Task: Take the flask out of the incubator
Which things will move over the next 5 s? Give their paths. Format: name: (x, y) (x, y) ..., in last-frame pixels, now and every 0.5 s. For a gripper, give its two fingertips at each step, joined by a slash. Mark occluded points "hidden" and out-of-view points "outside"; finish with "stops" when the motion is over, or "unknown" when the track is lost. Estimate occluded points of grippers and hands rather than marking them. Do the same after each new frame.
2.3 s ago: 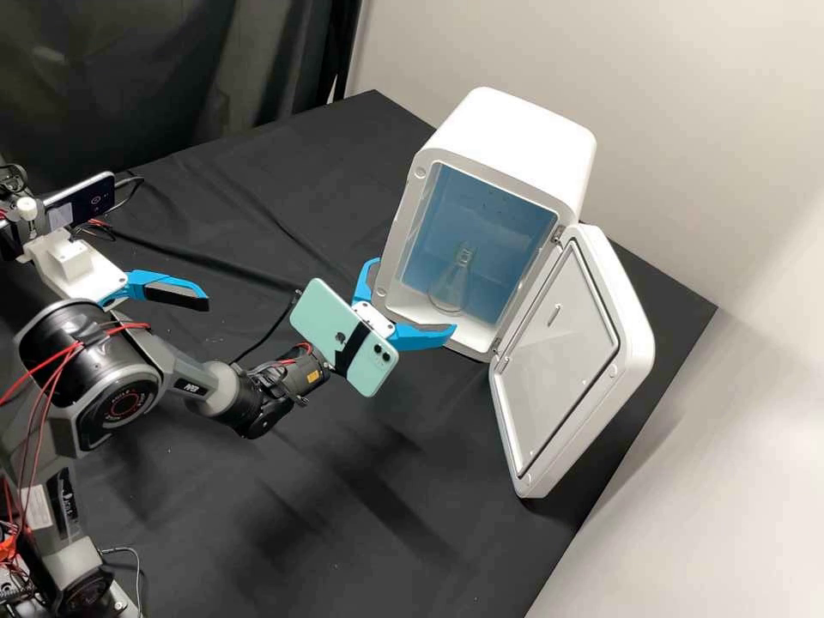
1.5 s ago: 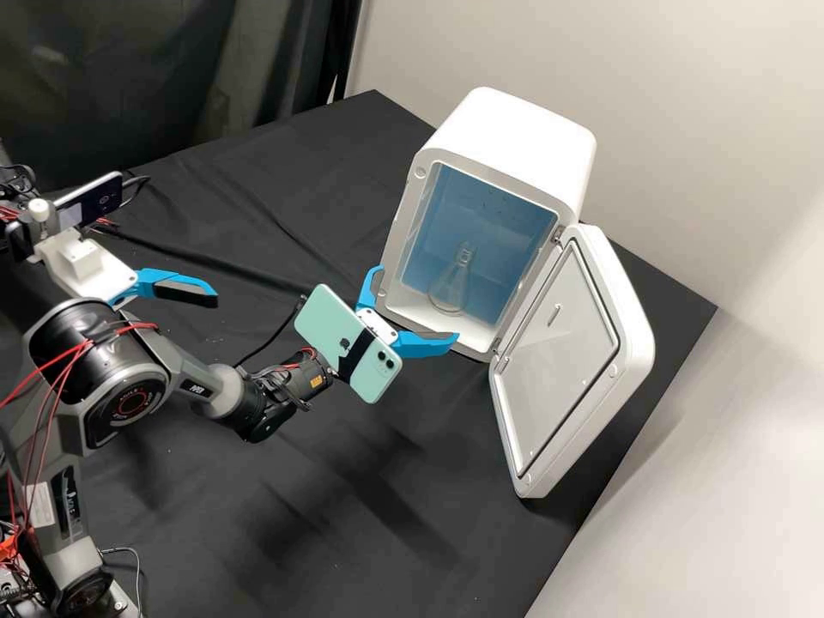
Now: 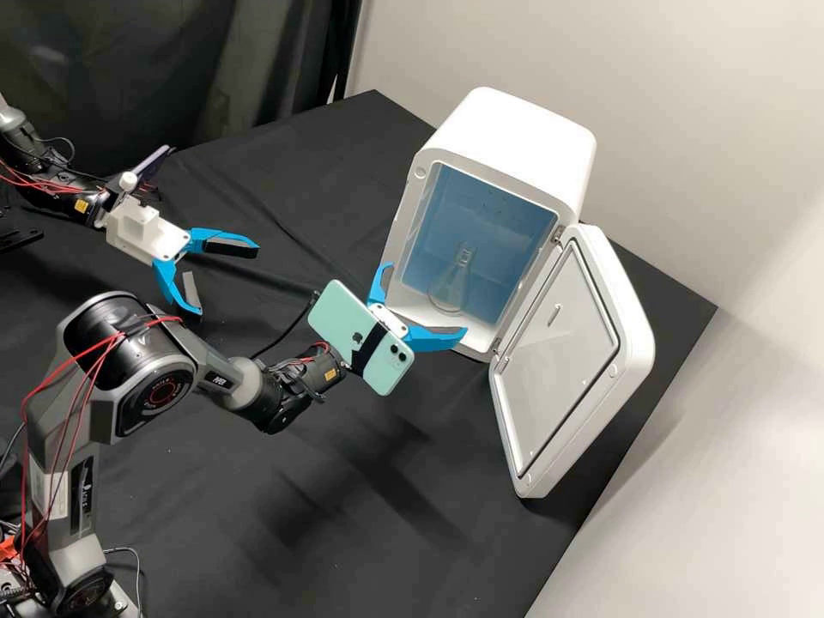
left gripper: (259, 250)/(201, 314) (258, 237)/(211, 302) stops
right gripper: (391, 264)/(466, 330) (388, 258)/(462, 321) (379, 237)/(456, 295) (387, 244)/(463, 300) (396, 251)/(469, 305) (408, 259)/(479, 314) (418, 268)/(487, 324) (405, 278)/(472, 332) (421, 284)/(486, 338) (437, 282)/(504, 334) (429, 270)/(496, 323)

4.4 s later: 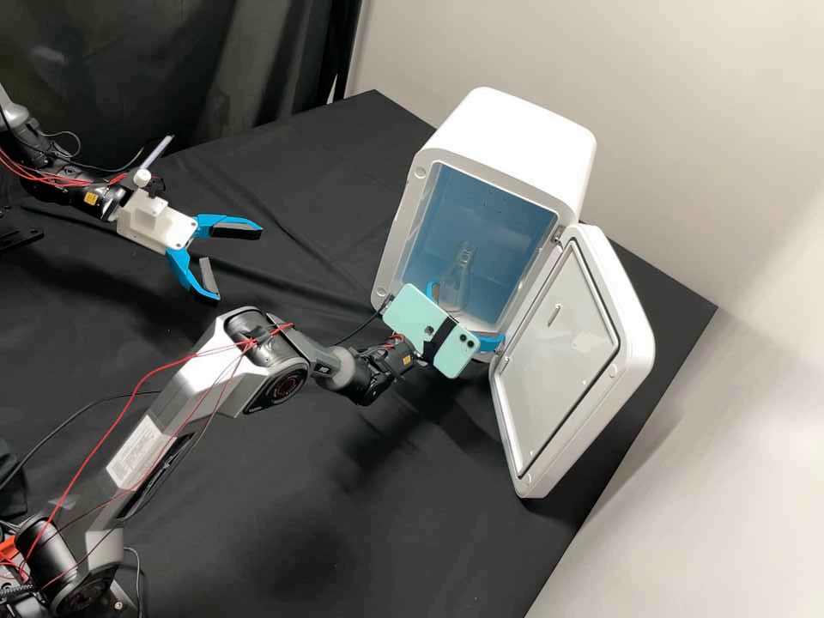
right gripper: (438, 283)/(505, 336) (430, 272)/(497, 325) (423, 261)/(490, 314) (416, 250)/(483, 303) (417, 251)/(481, 300) (418, 252)/(478, 298) (418, 259)/(479, 307) (426, 269)/(488, 321) (431, 271)/(492, 323) stops

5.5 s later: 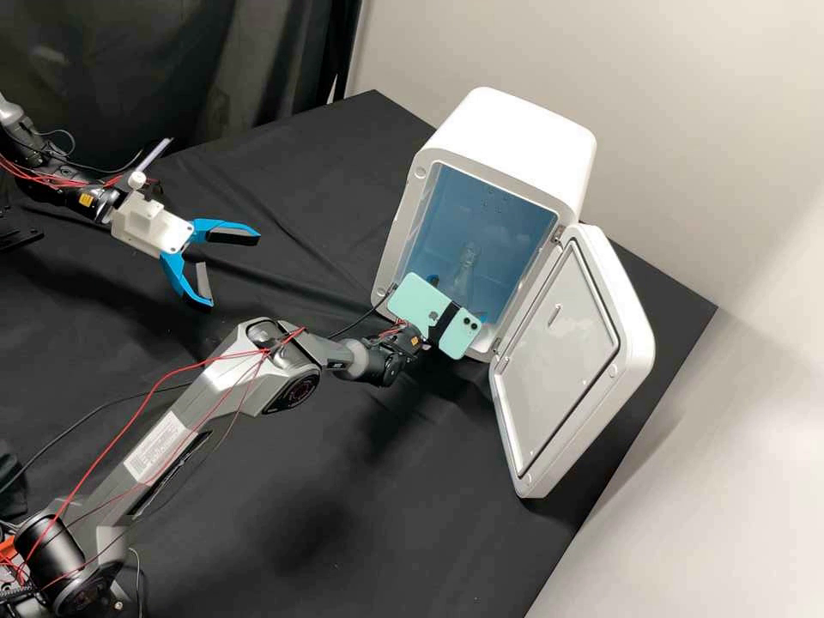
right gripper: (435, 277)/(484, 314) (440, 279)/(480, 310) (443, 281)/(478, 306) (434, 280)/(468, 308) (426, 279)/(461, 309) (426, 279)/(461, 309) (423, 280)/(462, 313) (423, 274)/(474, 315) (429, 263)/(494, 314) stops

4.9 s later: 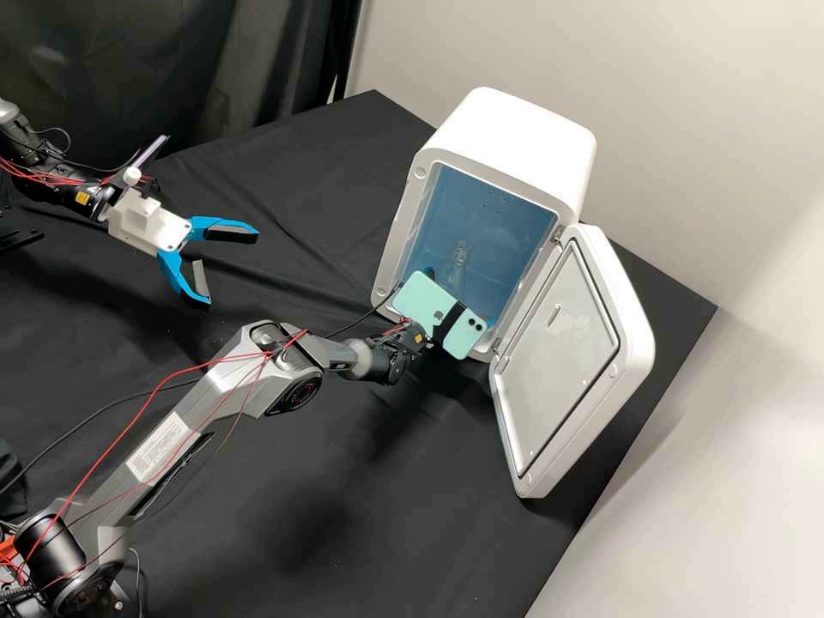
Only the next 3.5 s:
right gripper: (431, 269)/(493, 319) (431, 270)/(492, 318) (435, 272)/(489, 313) (443, 274)/(483, 307) (444, 275)/(482, 305) (436, 279)/(472, 310) (428, 282)/(464, 314) (425, 285)/(461, 317)

